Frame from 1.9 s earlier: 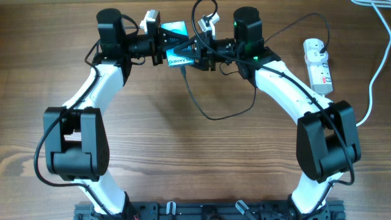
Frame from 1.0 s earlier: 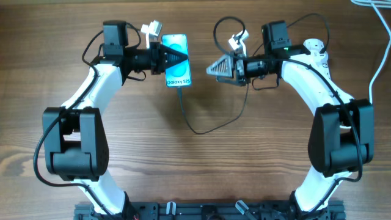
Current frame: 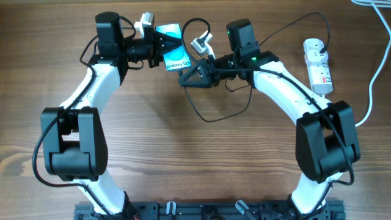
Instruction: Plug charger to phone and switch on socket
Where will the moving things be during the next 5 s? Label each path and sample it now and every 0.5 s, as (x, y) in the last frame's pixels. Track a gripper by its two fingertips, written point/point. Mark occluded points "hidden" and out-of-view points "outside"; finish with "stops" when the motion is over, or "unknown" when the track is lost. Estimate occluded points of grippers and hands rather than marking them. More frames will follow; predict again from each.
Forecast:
Galaxy S25 phone with blue screen: (173, 47) (172, 46) (170, 44) (174, 47) (180, 51) (180, 53) (180, 54) (182, 58) (186, 65) (190, 72) (187, 82)
black charger cable: (251, 87) (250, 87) (250, 87) (251, 86) (253, 85) (252, 85) (251, 85) (252, 85) (254, 86) (258, 88) (259, 88)
robot's left gripper: (182, 44)/(182, 43) (181, 43)/(181, 43) (180, 41)/(180, 41) (187, 46)/(187, 45) (189, 50)/(189, 50) (189, 52)/(189, 51) (190, 52)/(190, 52) (191, 56)/(192, 48) (176, 54)/(178, 38) (162, 71)/(171, 57) (160, 72)/(161, 70)
robot's right gripper: (179, 82)/(180, 83) (179, 81)/(179, 81) (177, 78)/(178, 78) (177, 67)/(182, 75) (185, 62)/(188, 67) (187, 65)/(187, 65) (186, 65)/(187, 66) (185, 66)/(185, 66) (188, 73)/(188, 73) (199, 79)/(199, 79) (191, 91)/(192, 91)

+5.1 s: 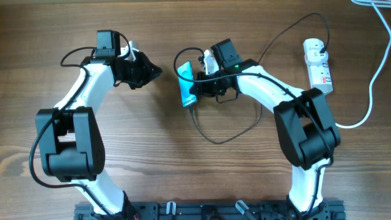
robot's left gripper: (159, 73)/(161, 71) (159, 75)/(161, 72) (165, 82)/(168, 79) (149, 86)/(165, 76) (135, 89)/(158, 76) stops
robot's right gripper: (191, 91)/(192, 91) (191, 93)/(191, 93) (191, 94)/(199, 95) (205, 75)/(218, 76) (289, 54)/(317, 64) (328, 65)/(357, 75) (331, 66)/(354, 81) (326, 64)/(347, 81) stops

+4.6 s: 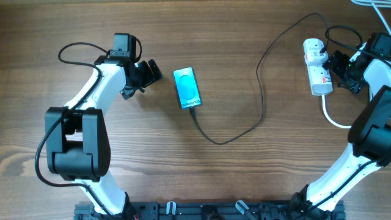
robot's left gripper: (135, 89)/(158, 76) (135, 89)/(158, 76) (135, 89)/(158, 76) (135, 89)/(158, 76) (135, 89)/(158, 76) (135, 89)/(158, 76) (135, 89)/(158, 76) (135, 89)/(158, 76) (121, 63)/(147, 48) (93, 66)/(125, 53) (90, 136)/(123, 124)
robot's right gripper: (324, 66)/(345, 82) (327, 64)/(348, 80) (326, 65)/(347, 81) (324, 66)/(345, 82) (324, 69)/(346, 79) (318, 78)/(347, 84) (324, 63)/(353, 69) stops

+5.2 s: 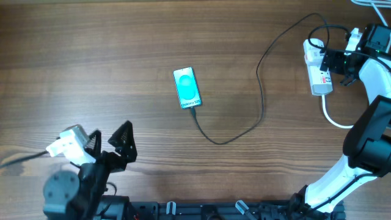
robot's left gripper: (99, 130)/(128, 122) (72, 110)/(106, 124) (102, 106)/(130, 111) (111, 118)/(140, 116) stops
robot's right gripper: (324, 63)/(353, 69) (324, 63)/(353, 69) (324, 63)/(353, 69) (324, 63)/(353, 69) (324, 63)/(353, 69) (311, 16)/(362, 8) (342, 89)/outside (291, 103)/(333, 99) (274, 114)/(311, 105) (276, 116)/(311, 108) (276, 116)/(311, 108)

